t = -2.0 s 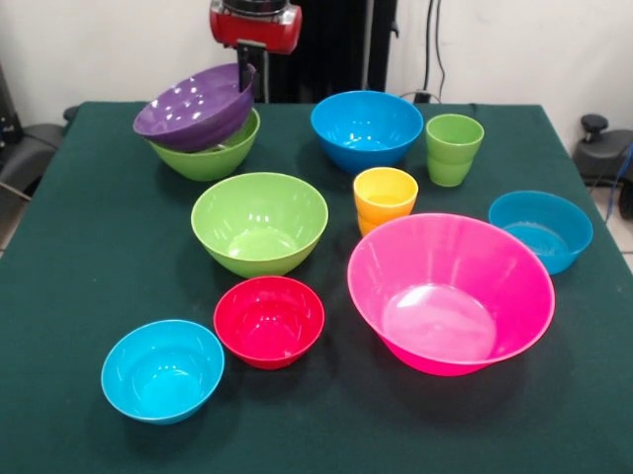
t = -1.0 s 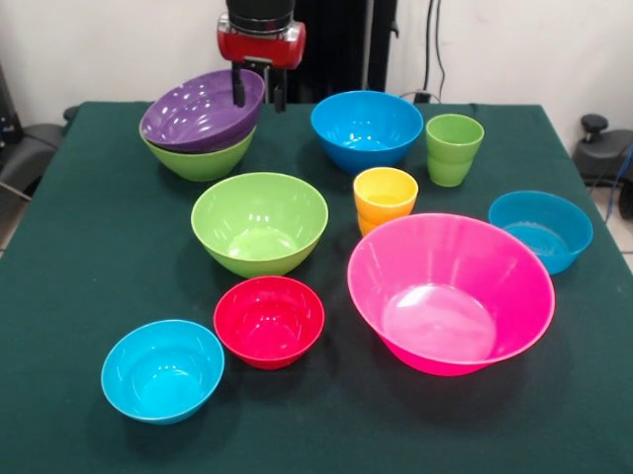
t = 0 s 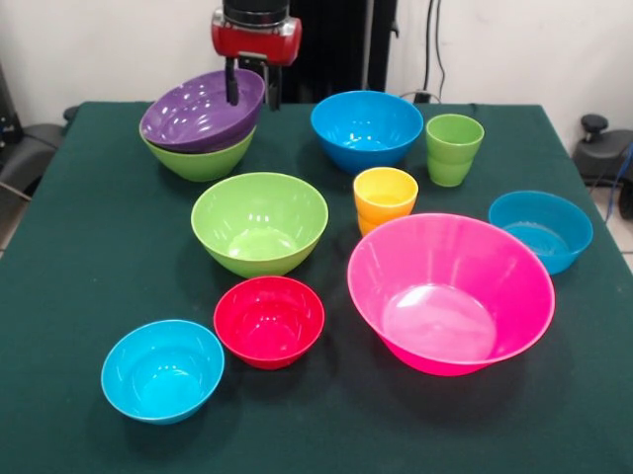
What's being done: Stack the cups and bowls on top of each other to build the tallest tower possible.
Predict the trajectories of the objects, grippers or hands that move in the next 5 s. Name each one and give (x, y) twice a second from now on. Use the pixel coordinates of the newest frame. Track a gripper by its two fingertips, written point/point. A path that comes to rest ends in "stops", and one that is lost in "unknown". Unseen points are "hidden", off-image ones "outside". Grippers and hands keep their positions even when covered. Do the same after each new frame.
gripper: (271, 106)/(241, 101) (266, 85)/(234, 80) (289, 62)/(255, 56) (340, 62)/(305, 58) (387, 71)/(352, 69) (404, 87)/(371, 86) (406, 105)/(374, 104) (402, 117)/(370, 117) (401, 117)/(369, 116) (406, 106)/(372, 105) (411, 101)/(377, 100)

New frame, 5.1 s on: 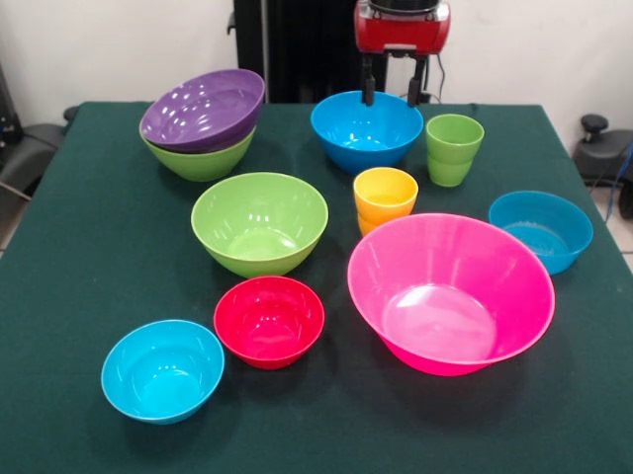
gripper: (411, 102)/(377, 101) (407, 100)/(373, 98) (414, 95)/(381, 93) (427, 89)/(394, 88) (421, 109)/(389, 108) (418, 122)/(387, 121) (414, 121)/(383, 120) (408, 119)/(378, 117) (424, 117)/(394, 115) (430, 117)/(401, 114) (421, 118)/(392, 115)

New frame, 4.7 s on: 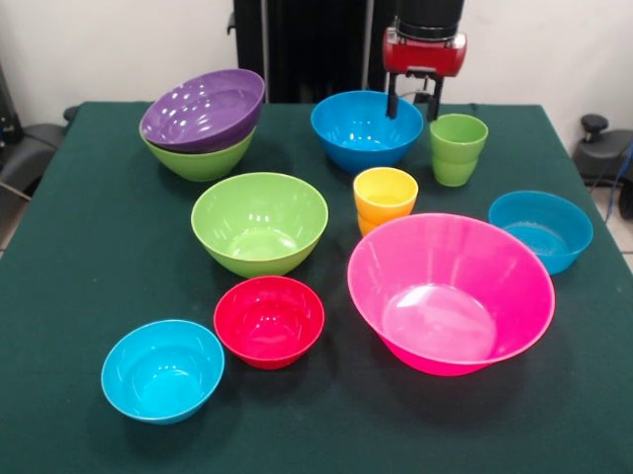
deep blue bowl: (367, 131) (368, 127) (382, 126) (373, 125) (347, 131) (345, 133) (345, 133) (345, 133) (345, 120) (342, 120) (339, 125)
green cup: (458, 149) (457, 140) (465, 129) (483, 118) (491, 116) (489, 117) (485, 118) (478, 120) (470, 125) (463, 130) (456, 136)
gripper: (429, 117)/(399, 114) (420, 124)/(392, 121) (419, 128)/(392, 126) (420, 128)/(393, 126) (426, 122)/(397, 119) (425, 111)/(395, 108) (424, 111)/(394, 107) (417, 114)/(388, 111) (407, 123)/(384, 120) (394, 127)/(387, 126) (392, 125)/(388, 124)

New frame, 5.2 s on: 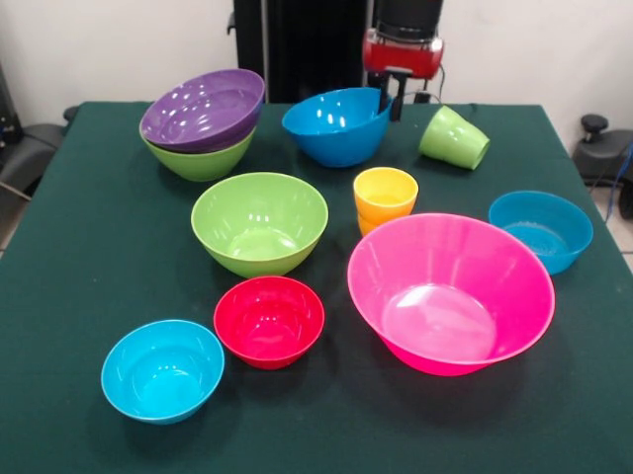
deep blue bowl: (338, 126) (348, 88) (360, 53) (341, 17) (322, 20) (303, 30) (292, 37) (293, 40) (282, 42) (278, 42) (277, 41)
gripper: (392, 113)/(392, 113) (405, 73)/(405, 73) (420, 33)/(420, 33) outside outside (355, 13)/(355, 13) (346, 21)/(346, 21) (345, 26)/(345, 26) (337, 25)/(337, 25) stops

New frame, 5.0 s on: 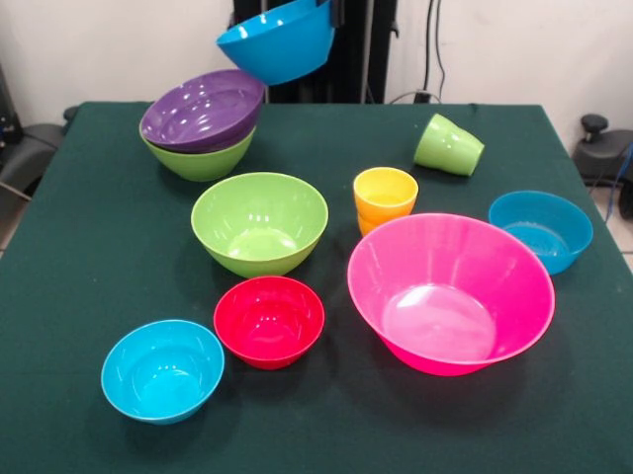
deep blue bowl: (277, 40) (242, 14) (245, 20) (253, 39) (258, 55) (259, 75) (246, 70) (228, 38) (216, 29) (210, 37) (204, 47)
gripper: (333, 19)/(333, 19) outside outside (313, 19)/(313, 19) (315, 39)/(315, 39) (316, 61)/(316, 61) (308, 59)/(308, 59) (286, 8)/(286, 8) (275, 3)/(275, 3) (269, 19)/(269, 19) (260, 31)/(260, 31)

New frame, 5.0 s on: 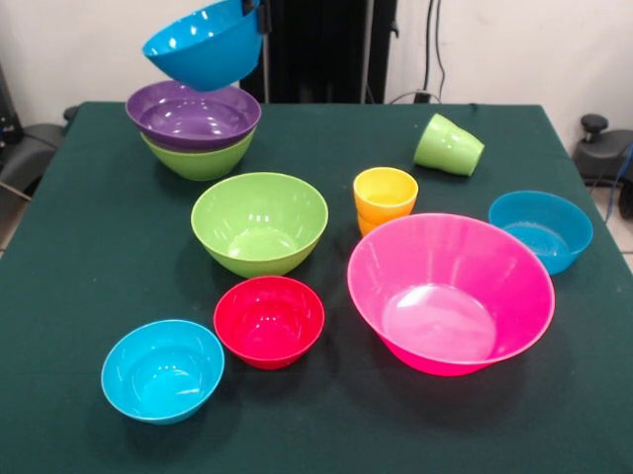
deep blue bowl: (204, 45) (203, 56) (202, 61) (191, 61) (197, 93) (198, 100) stops
gripper: (261, 30)/(261, 30) (260, 41)/(260, 41) (256, 46)/(256, 46) (241, 47)/(240, 47) (252, 49)/(222, 48) (251, 52)/(221, 51) (285, 54)/(253, 55) (350, 44)/(315, 44) (398, 65)/(363, 67) (396, 107)/(361, 109) (373, 117)/(339, 118)

